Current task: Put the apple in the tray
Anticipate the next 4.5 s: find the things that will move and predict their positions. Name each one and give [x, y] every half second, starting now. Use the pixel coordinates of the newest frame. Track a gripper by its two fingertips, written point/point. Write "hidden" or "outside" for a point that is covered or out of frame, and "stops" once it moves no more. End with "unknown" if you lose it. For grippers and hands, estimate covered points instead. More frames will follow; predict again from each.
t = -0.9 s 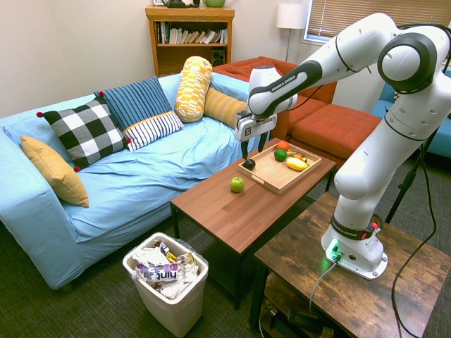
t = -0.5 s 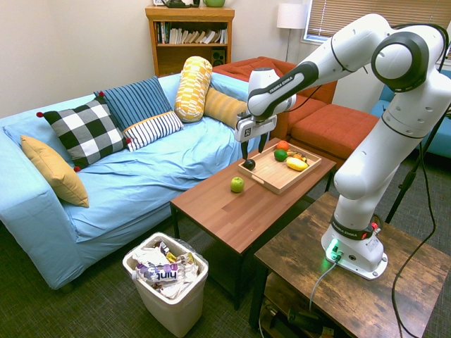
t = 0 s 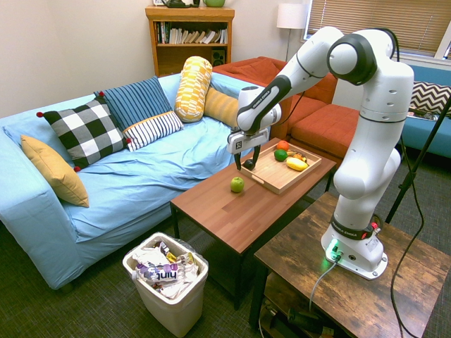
green apple: [237, 184] [237, 184] [237, 184] [237, 184] [240, 181] [248, 167] [265, 155] [284, 157] [282, 166] [280, 170]
robot gripper: [239, 170]/[254, 163] [236, 176]/[251, 170] [233, 183]/[248, 177] [231, 188]/[246, 182] [234, 185]/[248, 179] [242, 170]/[255, 165] [259, 157]/[272, 154] [277, 159]/[291, 156] [276, 168]/[289, 165] [273, 171]/[286, 168]

